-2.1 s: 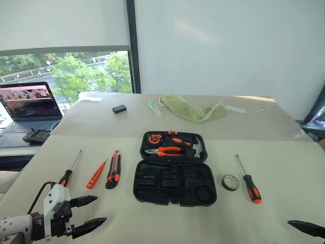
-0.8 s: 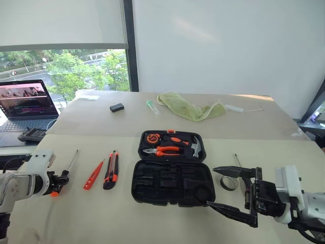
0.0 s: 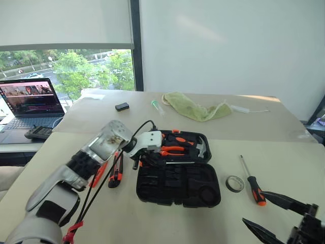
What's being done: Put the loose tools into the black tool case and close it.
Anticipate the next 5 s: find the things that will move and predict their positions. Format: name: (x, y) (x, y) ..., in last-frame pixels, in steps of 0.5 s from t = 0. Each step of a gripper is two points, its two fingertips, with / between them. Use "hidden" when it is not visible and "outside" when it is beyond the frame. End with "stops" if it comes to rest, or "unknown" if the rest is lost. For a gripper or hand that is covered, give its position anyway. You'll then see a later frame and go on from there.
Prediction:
black and orange screwdriver: (166, 163) (168, 165) (170, 164) (172, 164) (173, 166) (172, 166) (171, 165) (169, 165) (166, 164) stops
black and orange screwdriver: (253, 181) (253, 182) (255, 182) (256, 183) (257, 184) (256, 183) (254, 182) (246, 174) (194, 142) (186, 155) (178, 168)
orange voltage tester pen: (99, 174) (99, 173) (102, 172) hidden (105, 174) hidden hidden hidden (95, 173) stops
left gripper: (158, 160)/(161, 165) (164, 161)/(167, 165) (170, 159)/(173, 163) (179, 158)/(180, 160) (176, 162)/(177, 165) (166, 167)/(167, 179) (152, 171)/(155, 196) (150, 173)/(155, 202) (141, 160)/(149, 182) (131, 164)/(140, 186) (121, 168)/(131, 190)
right gripper: (259, 192)/(242, 219) (266, 196)/(248, 221) (268, 197)/(249, 222) (267, 193)/(247, 219) (265, 190)/(246, 217) (267, 186)/(247, 205) (268, 184)/(250, 191) (259, 183)/(249, 186) (214, 150)/(209, 158) (204, 159)/(201, 166) (195, 167)/(193, 173)

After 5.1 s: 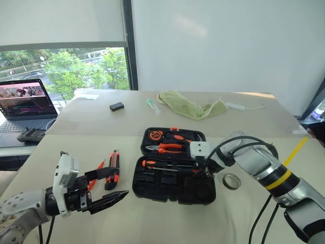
black and orange screwdriver: (176, 170) (175, 172) (175, 173) (175, 174) (178, 175) (179, 175) (179, 175) (181, 175) stops
orange voltage tester pen: (96, 175) (94, 176) (94, 176) (94, 176) (97, 175) (95, 175) (96, 174) (134, 166) (160, 168) (160, 176) (159, 176)
left gripper: (119, 169)/(129, 191) (119, 169)/(129, 191) (118, 169)/(128, 191) (117, 170)/(127, 192) (114, 170)/(125, 188) (96, 157)/(115, 165) (92, 171)/(101, 175) (125, 167)/(129, 173) (149, 166)/(152, 173) (150, 172)/(153, 178) (154, 169)/(156, 175)
right gripper: (193, 168)/(191, 175) (186, 169)/(185, 174) (179, 169)/(178, 173) (173, 170)/(173, 173) (174, 169)/(174, 173) (169, 157)/(176, 171) (194, 162)/(191, 187) (211, 168)/(202, 196) (231, 179)/(218, 206) (245, 187)/(230, 214) (243, 186)/(228, 213)

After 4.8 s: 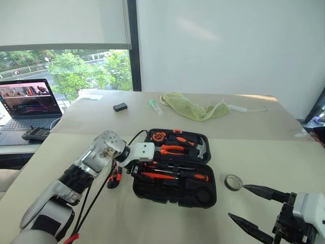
left gripper: (150, 172)/(153, 179) (160, 166)/(161, 169) (166, 173)/(166, 175) (167, 173)/(168, 176) (168, 168)/(169, 170) (165, 176)/(166, 179) (167, 166)/(167, 169) (164, 174)/(165, 176) (156, 171)/(159, 174) (128, 149)/(140, 156) (114, 174)/(125, 176)
right gripper: (243, 186)/(228, 213) (243, 186)/(228, 212) (241, 186)/(227, 213) (240, 185)/(226, 213) (240, 185)/(225, 213) (239, 186)/(225, 213) (238, 186)/(224, 213) (238, 186)/(224, 213) (237, 185)/(223, 212) (233, 182)/(219, 206) (226, 178)/(218, 208)

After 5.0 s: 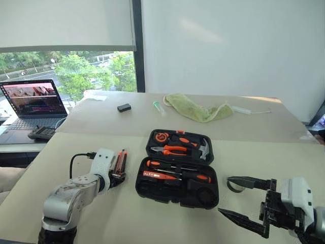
orange and black utility knife: (119, 168) (119, 166) (144, 154) (156, 184) (166, 189) (166, 190) (167, 191) (167, 192) (167, 192) (166, 192) (165, 191)
left gripper: (114, 174)/(125, 176) (112, 172)/(122, 173) (137, 155)/(141, 165) (142, 178)/(145, 191) (150, 184)/(153, 194) (156, 180)/(156, 195) (161, 177)/(160, 196) (164, 175)/(164, 187) (167, 180)/(168, 185) (158, 168)/(160, 180) (158, 166)/(161, 192)
right gripper: (226, 178)/(218, 208) (223, 173)/(214, 204) (224, 175)/(214, 205) (253, 204)/(241, 234) (261, 198)/(251, 231) (263, 190)/(257, 225) (265, 183)/(263, 219) (263, 183)/(261, 218) (258, 184)/(255, 217) (251, 179)/(240, 202) (241, 180)/(227, 192)

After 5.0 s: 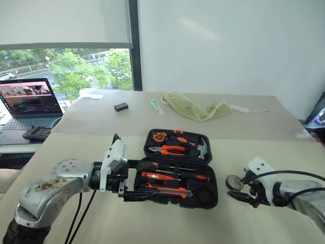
orange and black utility knife: (165, 191) (165, 191) (164, 192) (163, 192) (166, 190) (162, 192) stops
roll of black tape: (235, 183) (228, 184) (208, 186) (204, 196) (206, 197) (202, 197) stops
left gripper: (158, 166)/(161, 192) (155, 172)/(160, 200) (151, 170)/(156, 198) (149, 172)/(154, 199) (133, 139)/(149, 147) (145, 143)/(151, 146) (146, 142)/(150, 144) (144, 140)/(149, 142) (143, 138)/(146, 141) (143, 138)/(146, 142) (142, 140)/(145, 144)
right gripper: (241, 180)/(227, 192) (229, 182)/(220, 190) (209, 184)/(201, 192) (206, 193)/(198, 201) (205, 153)/(203, 157) (208, 150)/(207, 153) (205, 149)/(204, 152) (200, 148)/(199, 151) (200, 148)/(199, 151) (201, 150)/(200, 154) (201, 152)/(201, 155)

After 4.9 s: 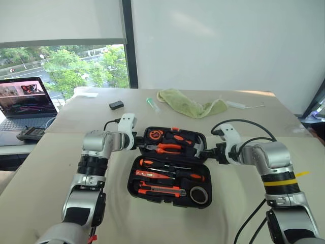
black tool case: (172, 169) (172, 172) (171, 178) (169, 189) (168, 199) (170, 199) (166, 187) (170, 179) (169, 176) stops
left gripper: (143, 139)/(145, 143) (140, 144)/(142, 150) (134, 153)/(136, 163) (125, 166)/(127, 177) (117, 178)/(118, 191) (118, 174)/(119, 179) (122, 189)/(123, 192) (117, 174)/(118, 177) (137, 162)/(139, 175) (156, 164)/(160, 187) (158, 167)/(162, 190)
right gripper: (201, 152)/(201, 155) (202, 153)/(201, 157) (208, 159)/(206, 167) (220, 170)/(216, 183) (233, 182)/(226, 198) (226, 197)/(221, 205) (207, 174)/(205, 177) (206, 155)/(204, 158) (204, 172)/(197, 182) (197, 191)/(182, 203) (190, 194)/(178, 202)

